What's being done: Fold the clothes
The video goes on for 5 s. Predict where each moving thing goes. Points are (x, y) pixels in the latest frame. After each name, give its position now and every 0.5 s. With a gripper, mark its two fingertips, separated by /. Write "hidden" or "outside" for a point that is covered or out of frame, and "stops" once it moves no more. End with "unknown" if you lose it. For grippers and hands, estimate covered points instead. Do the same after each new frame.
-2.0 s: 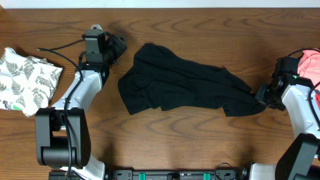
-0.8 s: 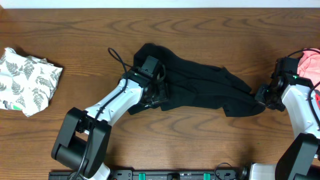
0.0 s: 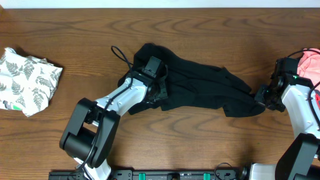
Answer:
black t-shirt: (183, 84) (184, 83) (186, 83) (187, 83) (188, 83) (189, 83) (191, 82) (192, 78) (193, 81) (193, 89) (195, 67)
robot's left gripper: (162, 92)/(172, 90) (169, 87)/(169, 87) (135, 54)/(136, 53) (133, 66)/(133, 66) (160, 90)/(169, 90) (168, 92)/(178, 93) (177, 88)/(177, 88) (146, 59)/(146, 59) (124, 48)/(124, 48) (118, 58)/(118, 59) (135, 13)/(135, 13)
robot's right gripper: (263, 102)/(265, 103) (264, 101)/(264, 101) (275, 82)/(275, 82) (283, 74)/(283, 74) (280, 77)/(280, 77) (279, 77)/(279, 77) (279, 77)/(279, 77) (279, 78)/(279, 78) (292, 74)/(292, 74) (302, 72)/(302, 72) (280, 37)/(280, 37)

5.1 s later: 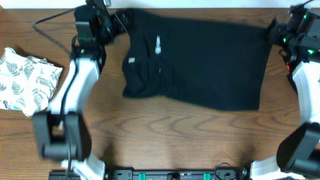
black t-shirt: (196, 60) (202, 9) (198, 46) (198, 62) (197, 69) (197, 74) (196, 77) stops
robot's left gripper: (134, 5)/(134, 4) outside (140, 45)/(140, 45) (138, 77)/(139, 76) (147, 101)/(148, 101) (139, 115)/(148, 114) (135, 102)/(143, 101) (132, 84)/(140, 83) (134, 79)/(142, 77) (133, 73)/(142, 72) (134, 66)/(143, 65)
robot's right gripper: (277, 26)/(277, 26) (283, 8)/(283, 8) (279, 60)/(279, 60) (272, 89)/(272, 89) (265, 112)/(270, 113) (264, 112)/(271, 114) (258, 108)/(264, 110) (253, 113)/(253, 113) (249, 113)/(249, 113) stops

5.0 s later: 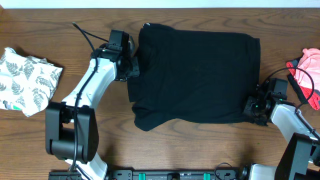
black t-shirt: (196, 77) (196, 77) (193, 77) (190, 77) (187, 77) (187, 77) (187, 77) (187, 77) (187, 77) (187, 78) (194, 83)
robot's left gripper: (134, 66)/(143, 65) (142, 75)/(149, 74) (132, 79)/(138, 77) (112, 72)/(118, 70) (114, 77)/(123, 74) (113, 82)/(125, 80) (132, 120)/(143, 119) (137, 113)/(148, 112) (157, 118)/(157, 118) (150, 124)/(150, 124) (145, 120)/(145, 120)
robot's right gripper: (248, 111)/(248, 111) (248, 111)/(248, 111) (249, 111)/(249, 111) (249, 111)/(249, 111) (249, 111)/(249, 111) (249, 111)/(249, 111) (249, 111)/(249, 111) (249, 111)/(249, 111) (248, 111)/(248, 111) (247, 110)/(251, 111) (251, 111)/(262, 119)

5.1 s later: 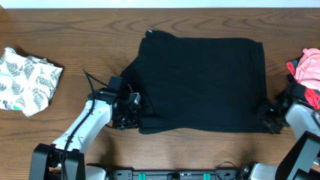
black t-shirt: (196, 84) (197, 85) (199, 86) (199, 86) (199, 85) (200, 84) (200, 81) (201, 76) (201, 71) stops
robot's left gripper: (145, 120)/(145, 120) (145, 120)/(145, 120) (145, 119)/(145, 119) (145, 119)/(145, 119) (145, 119)/(145, 119) (146, 116)/(147, 116) (148, 102)/(149, 102) (148, 87)/(148, 87) (145, 73)/(146, 73) stops
robot's right gripper: (255, 114)/(265, 122) (260, 118)/(270, 131) (278, 121)/(284, 136) (276, 130)/(281, 145) (278, 136)/(278, 136) (276, 132)/(276, 132) (285, 121)/(285, 121) (283, 105)/(283, 105) (286, 90)/(286, 90) (281, 93)/(281, 93) (279, 94)/(279, 94)

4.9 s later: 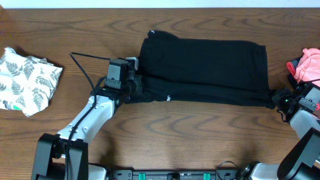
robot's left gripper: (146, 75)/(146, 75) (136, 66)/(151, 67) (139, 71)/(153, 73) (151, 85)/(164, 88) (154, 85)/(166, 86) (160, 79)/(170, 79) (165, 78)/(168, 78) (166, 66)/(170, 66) (164, 68)/(170, 69) (159, 73)/(166, 73) (159, 73)/(166, 72)
robot's right gripper: (279, 94)/(279, 94) (270, 88)/(277, 96) (278, 75)/(288, 84) (254, 98)/(262, 104) (252, 101)/(261, 107) stops

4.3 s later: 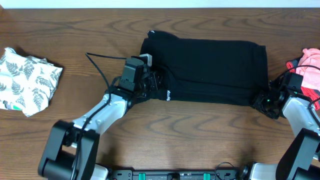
robot's left gripper: (160, 72)/(167, 72) (159, 74)/(166, 74) (159, 72)/(166, 72) (166, 66)/(166, 66) (177, 63)/(178, 63) (172, 68)/(175, 68) (149, 71)/(159, 71) (143, 73)/(153, 74) (145, 82)/(154, 83) stops
robot's right gripper: (252, 102)/(261, 108) (252, 102)/(261, 108) (252, 102)/(261, 108) (252, 102)/(261, 108) (252, 102)/(261, 108) (252, 103)/(261, 108) (248, 94)/(257, 99) (204, 59)/(215, 57) (173, 69)/(183, 66) (172, 74)/(181, 72) (174, 80)/(176, 80)

